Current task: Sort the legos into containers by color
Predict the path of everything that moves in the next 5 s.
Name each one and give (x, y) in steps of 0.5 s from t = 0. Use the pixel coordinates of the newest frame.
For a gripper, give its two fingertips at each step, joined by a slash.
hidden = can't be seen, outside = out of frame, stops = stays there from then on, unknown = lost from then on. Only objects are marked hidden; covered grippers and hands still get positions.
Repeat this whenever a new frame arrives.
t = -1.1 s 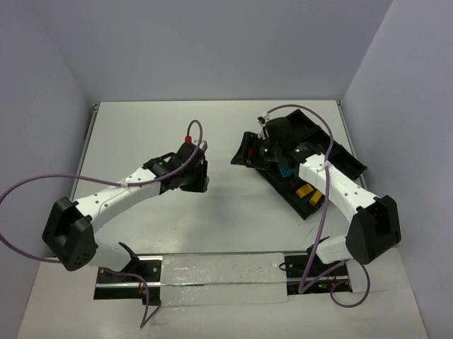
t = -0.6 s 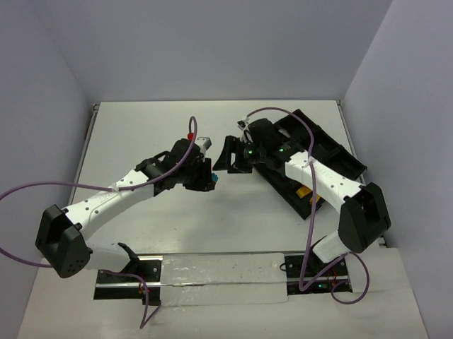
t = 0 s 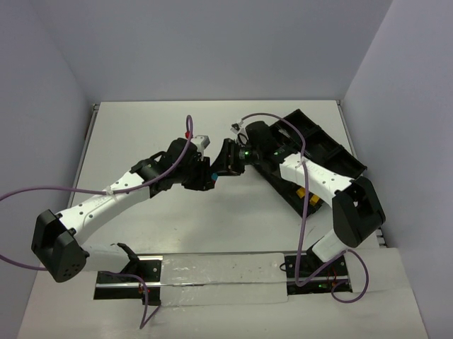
small teal lego brick: (214, 177) (213, 177) hidden hidden hidden (214, 179) (215, 158) (265, 136) hidden hidden hidden
robot's left gripper: (206, 184)/(214, 186) (205, 184)/(213, 185) (204, 183)/(212, 185) (199, 181)/(216, 186) (203, 184)/(217, 188) (207, 184)/(214, 187) (205, 183)/(212, 185) (196, 179)/(204, 181) (199, 174)/(207, 174) (208, 163)/(216, 163) (213, 158)/(221, 157)
robot's right gripper: (208, 172)/(214, 174) (205, 173)/(213, 177) (206, 175)/(211, 178) (209, 178)/(214, 180) (209, 179)/(214, 181) (208, 179)/(212, 181) (210, 157)/(212, 161) (270, 139)/(278, 142) (291, 161)/(300, 163) stops

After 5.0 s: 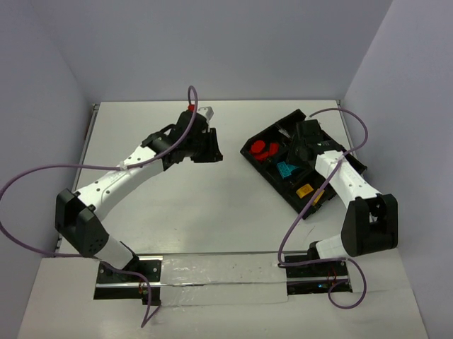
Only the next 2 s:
small red lego piece: hidden hidden hidden (254, 133) (263, 144)
robot's left gripper: (213, 158)/(222, 157) (229, 146)/(236, 145) (230, 144)/(238, 143) (243, 137)/(251, 135) (264, 142)/(271, 140)
robot's right gripper: (290, 162)/(298, 165) (290, 162)/(298, 164) (286, 161)/(301, 165) (289, 154)/(306, 159) (300, 154)/(319, 161)

